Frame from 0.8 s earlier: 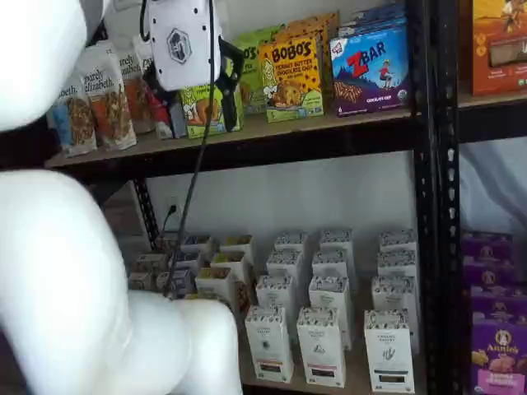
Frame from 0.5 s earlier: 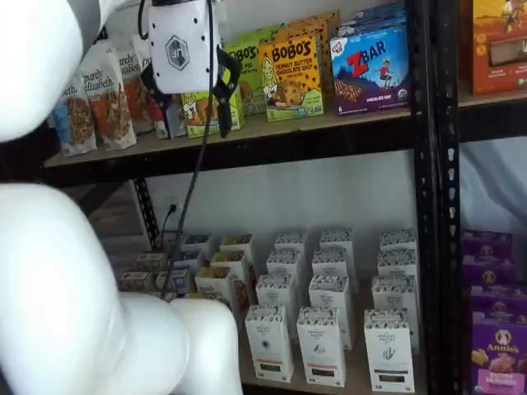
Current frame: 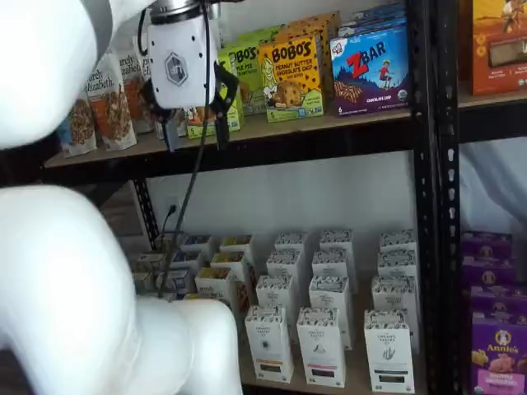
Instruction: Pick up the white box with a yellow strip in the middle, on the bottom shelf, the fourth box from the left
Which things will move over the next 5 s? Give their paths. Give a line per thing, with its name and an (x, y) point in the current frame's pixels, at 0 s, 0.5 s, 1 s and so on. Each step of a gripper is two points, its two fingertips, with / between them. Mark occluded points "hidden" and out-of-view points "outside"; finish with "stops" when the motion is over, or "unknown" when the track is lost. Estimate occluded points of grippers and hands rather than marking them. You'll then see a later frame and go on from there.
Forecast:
gripper: (174, 140)/(221, 139) (178, 167)/(222, 165) (186, 189)/(227, 188) (193, 202)/(233, 200) (197, 216)/(236, 214) (201, 227)/(238, 227) (205, 240)/(241, 241) (209, 256)/(244, 257) (213, 267)/(246, 268) (216, 269)/(248, 271) (228, 275)/(259, 277)

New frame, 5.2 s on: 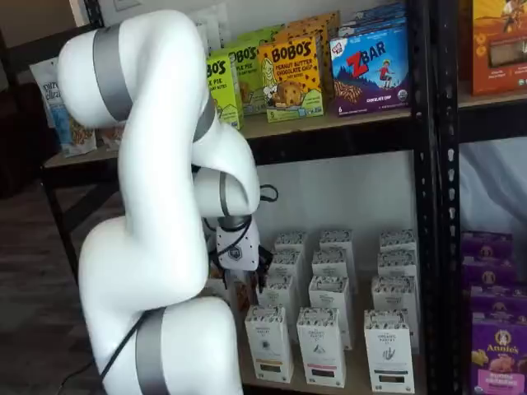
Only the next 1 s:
gripper: (230, 279)/(262, 281) (234, 288)/(264, 290) (237, 294)/(266, 296)

